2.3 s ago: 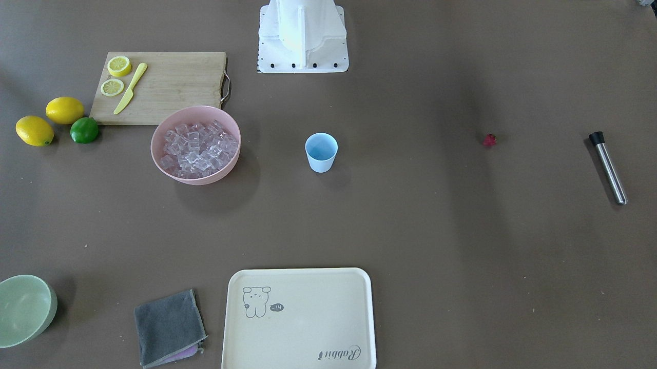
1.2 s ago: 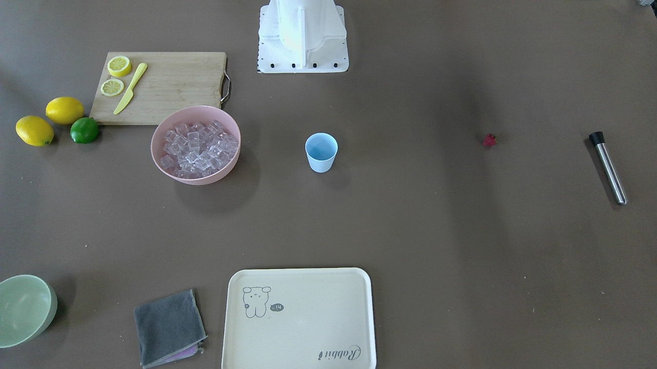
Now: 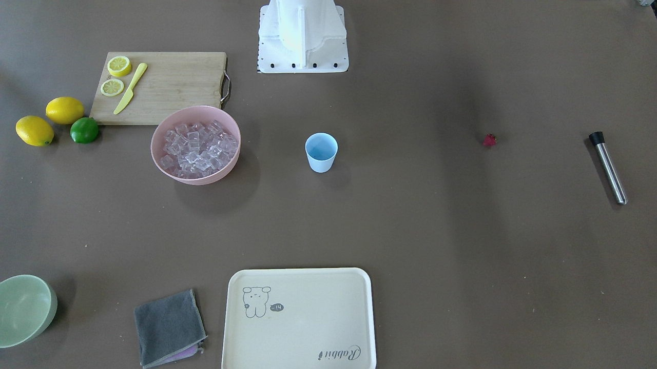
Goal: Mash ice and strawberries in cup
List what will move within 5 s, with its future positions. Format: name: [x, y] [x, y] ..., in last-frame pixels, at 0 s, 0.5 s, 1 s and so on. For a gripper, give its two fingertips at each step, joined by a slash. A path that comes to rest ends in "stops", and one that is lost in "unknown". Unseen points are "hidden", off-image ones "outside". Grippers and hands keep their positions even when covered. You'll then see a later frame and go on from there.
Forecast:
robot's right gripper: outside outside outside [2, 168]/outside [85, 166]/[39, 177] [162, 154]/[119, 168] [203, 149]/[163, 165] [214, 149]/[176, 163] [212, 153]/[176, 166] [211, 153]/[179, 166] [206, 157]/[189, 164]

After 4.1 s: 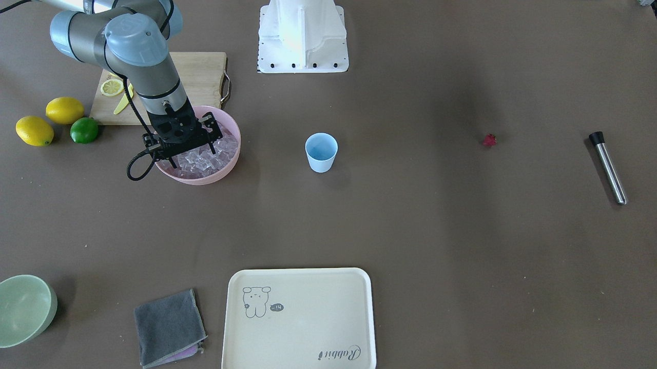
clear ice cube: [193, 157] [193, 157] [194, 157] [193, 158] [234, 153] [276, 148] [309, 146] [315, 152] [320, 158] stops
robot's right gripper: [212, 153]/[177, 167] [209, 155]/[183, 165] [204, 158]/[190, 164] [201, 162]/[191, 165] [220, 159]/[210, 163] [278, 154]/[268, 157] [319, 147]/[308, 149] [324, 145]/[314, 148] [325, 147]/[311, 150] [318, 141]/[281, 149] [257, 147]/[218, 155]

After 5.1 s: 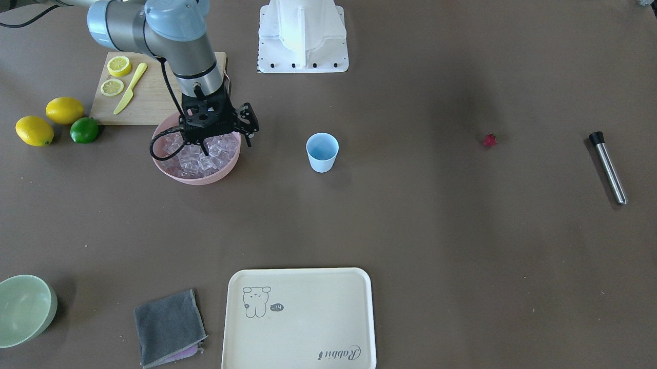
clear ice cube: hidden hidden [194, 137] [194, 137] [194, 137] [194, 137] [193, 137] [200, 131] [225, 126] [274, 130] [296, 136]
robot's right gripper: [248, 147]/[209, 154] [216, 143]/[177, 148] [218, 138]/[181, 142] [223, 132]/[189, 137] [218, 134]/[187, 138] [213, 136]/[188, 140] [201, 140]/[189, 143] [198, 137]/[187, 140] [230, 131]/[219, 133] [284, 134]/[273, 136] [329, 140]/[317, 141]

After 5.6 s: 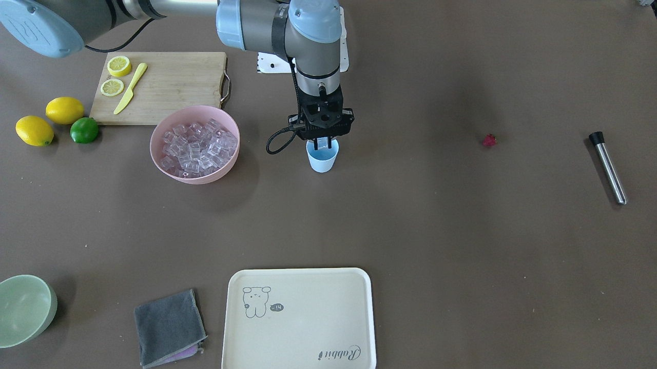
clear ice cube: [322, 144] [324, 156] stops
robot's right gripper: [328, 148]/[317, 149] [329, 142]/[307, 146] [323, 136]/[285, 143] [260, 139]/[221, 145] [231, 145]/[192, 149] [224, 147]/[188, 150] [222, 149]/[193, 152] [229, 148]/[205, 151] [227, 149]/[208, 151] [220, 153]/[207, 154] [218, 151]/[208, 152]

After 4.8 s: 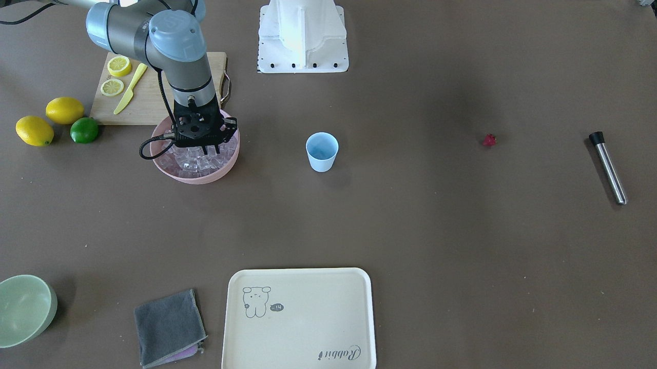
clear ice cube: [211, 151] [243, 151] [274, 151] [294, 149] [311, 147] [322, 149] [320, 156] stops
robot's right gripper: [217, 153]/[208, 153] [225, 147]/[215, 148] [272, 151]/[262, 153] [328, 145]/[318, 146] [334, 150]/[324, 151] [328, 146]/[315, 147] [330, 136]/[299, 139] [288, 135]/[250, 142] [221, 152]/[179, 162] [100, 168]/[50, 184] outside

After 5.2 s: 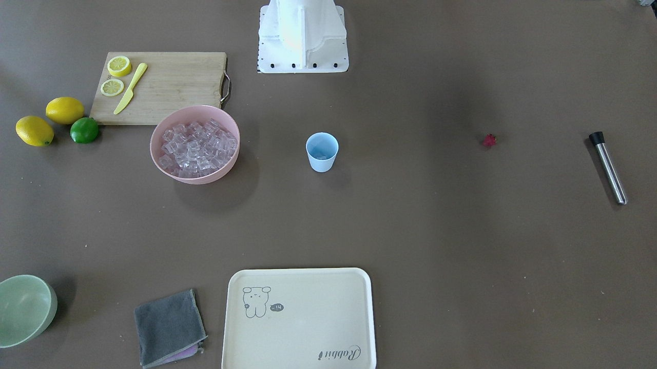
robot's left gripper: outside outside outside outside outside/[626, 126] [625, 133]/[591, 132] [617, 139]/[583, 138] [583, 141]/[549, 141] [539, 148]/[505, 145] [515, 146]/[484, 143] [507, 142]/[480, 141]

